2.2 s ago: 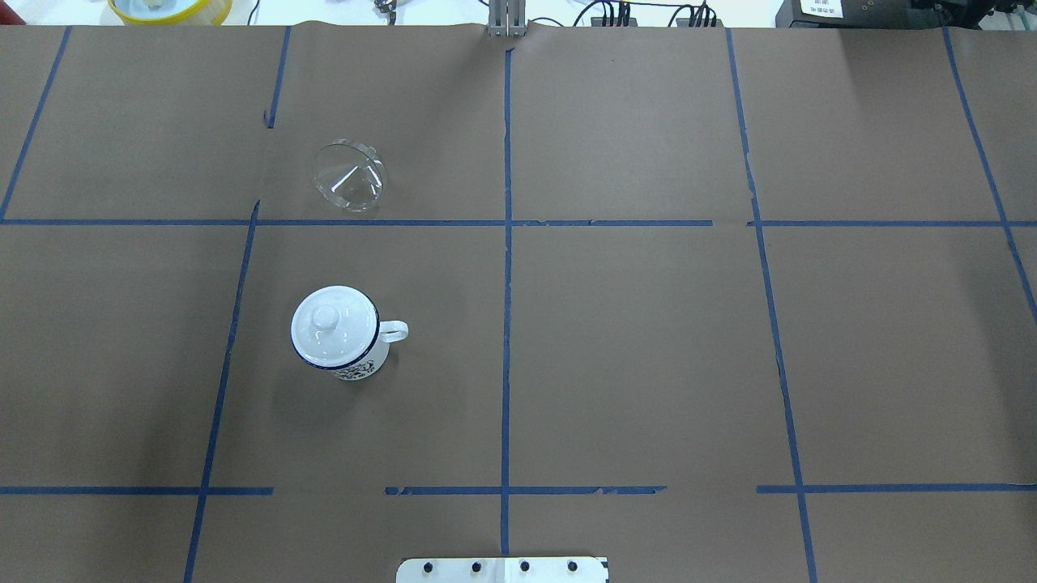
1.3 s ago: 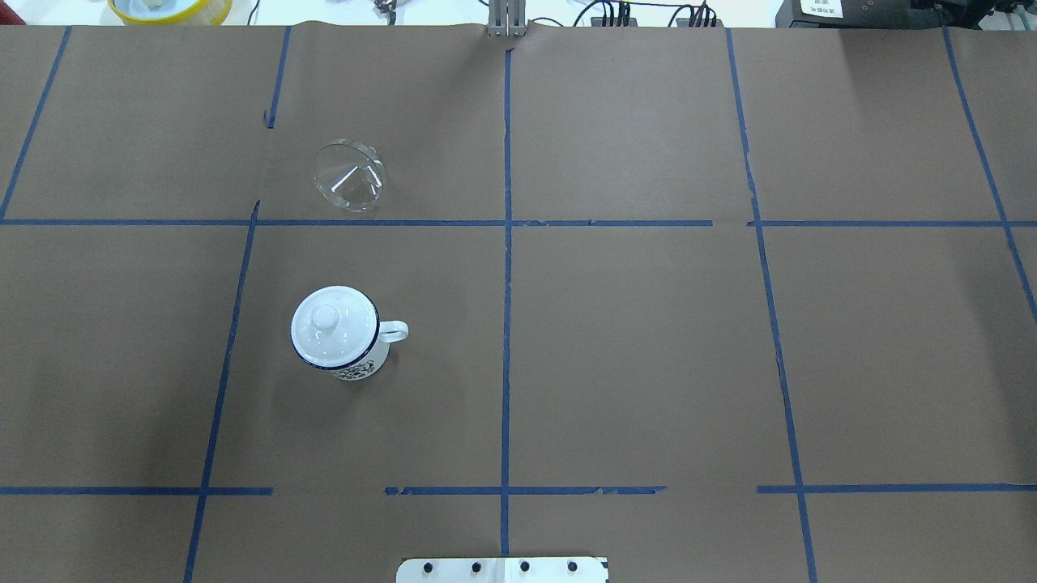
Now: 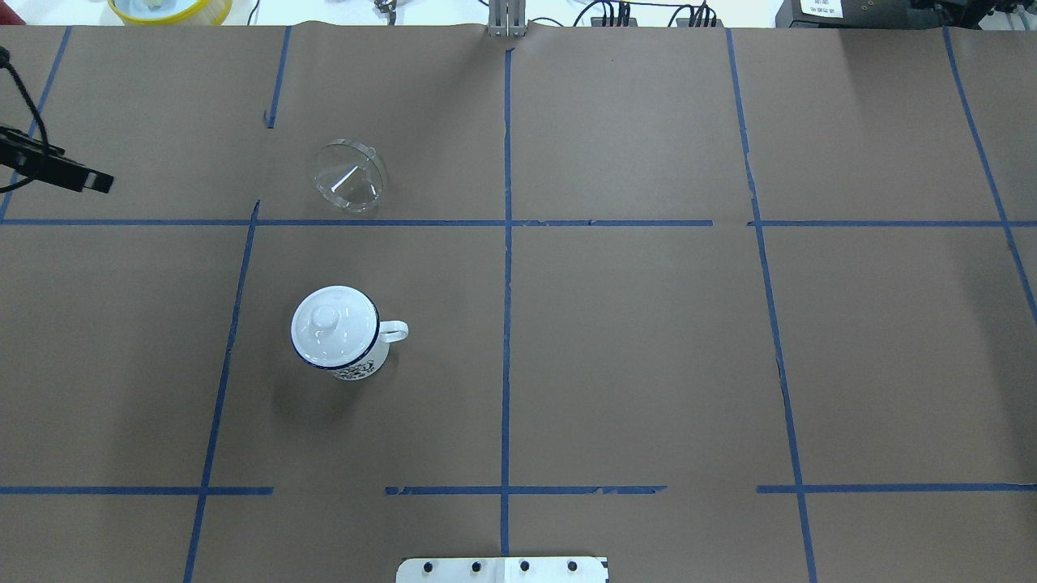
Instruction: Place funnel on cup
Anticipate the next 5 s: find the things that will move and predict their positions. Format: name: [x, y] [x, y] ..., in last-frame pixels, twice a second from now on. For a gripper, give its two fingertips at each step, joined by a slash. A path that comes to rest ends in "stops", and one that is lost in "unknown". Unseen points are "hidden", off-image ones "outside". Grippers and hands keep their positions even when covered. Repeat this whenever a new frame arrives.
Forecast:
white round lid: [334, 325] [334, 325] [334, 325] [334, 325] [336, 325] [329, 311] [286, 280] [219, 290] [222, 334] [234, 361] [239, 370]
robot's left gripper: [62, 159]/[109, 185] [181, 233]/[245, 244] [271, 293]/[341, 297] [288, 309]/[356, 310] [296, 316]/[362, 318] [319, 317]/[345, 317] [264, 258]/[292, 262] [170, 278]/[195, 288] [185, 329]/[208, 336] [213, 355]/[235, 362] [220, 364]/[242, 371]

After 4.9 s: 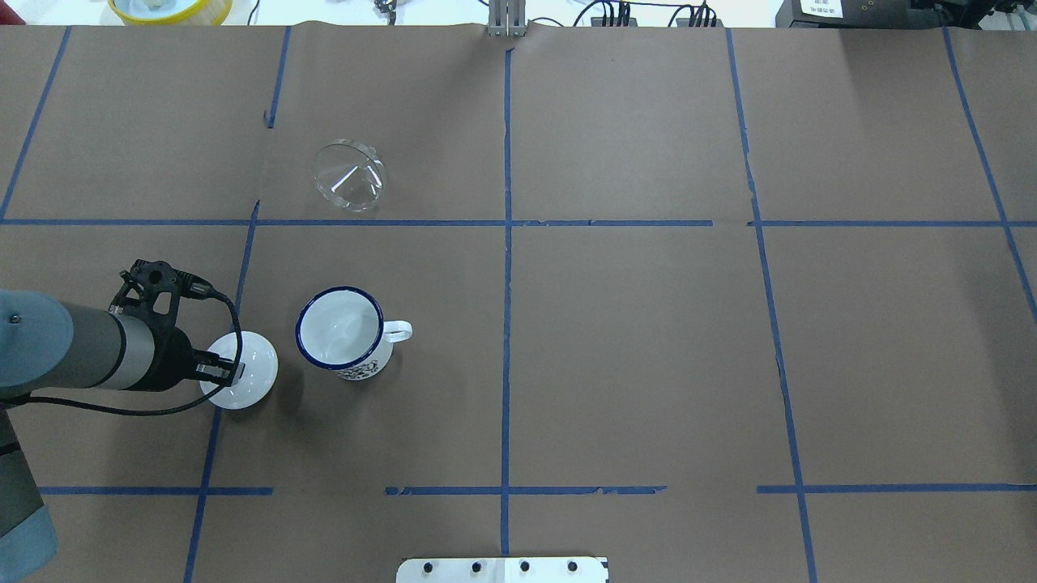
clear glass funnel: [350, 175] [350, 175] [350, 175] [350, 175] [350, 175] [350, 175] [350, 175] [354, 181] [343, 178] [331, 175] [301, 198]
robot's left gripper: [219, 363]/[240, 369] [223, 366]/[244, 373] [203, 349]/[258, 366] [190, 243]/[252, 244] [295, 179]/[343, 141] [354, 168]/[376, 122] [361, 171]/[381, 128] [367, 153]/[370, 148] [370, 130]/[371, 128] [378, 122]/[380, 119] [343, 174]/[346, 172]

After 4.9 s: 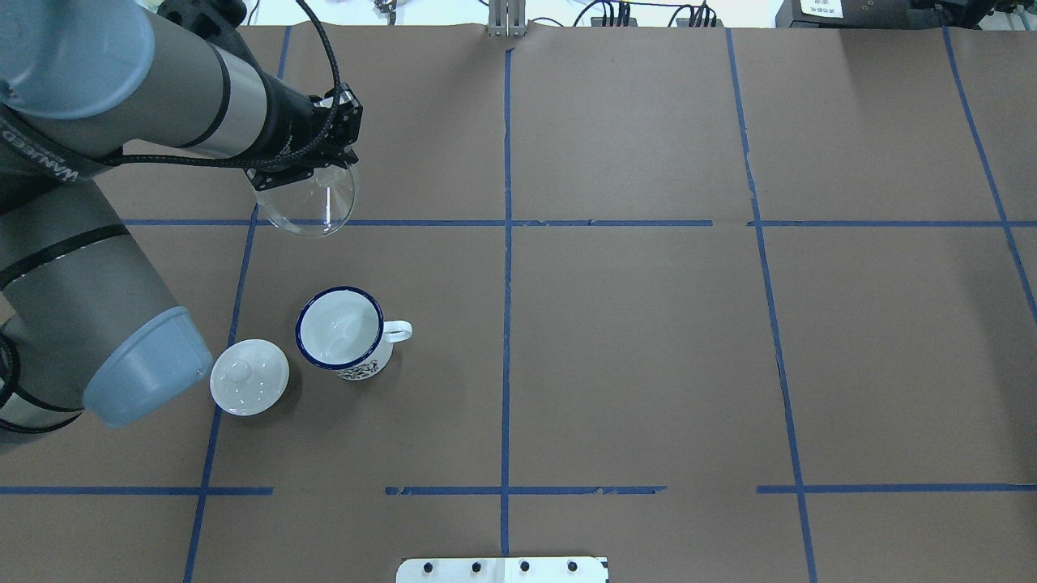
clear glass funnel: [305, 191] [286, 228] [306, 273] [315, 304] [322, 323] [331, 327] stops
robot's left gripper: [348, 159]/[351, 156] [336, 219]/[340, 218] [352, 268]/[356, 268] [358, 298]/[362, 298] [362, 324]/[365, 324] [367, 329]/[371, 329] [364, 331]/[375, 332] [347, 322]/[388, 325] [218, 221]/[283, 240] outside/[2, 192] outside

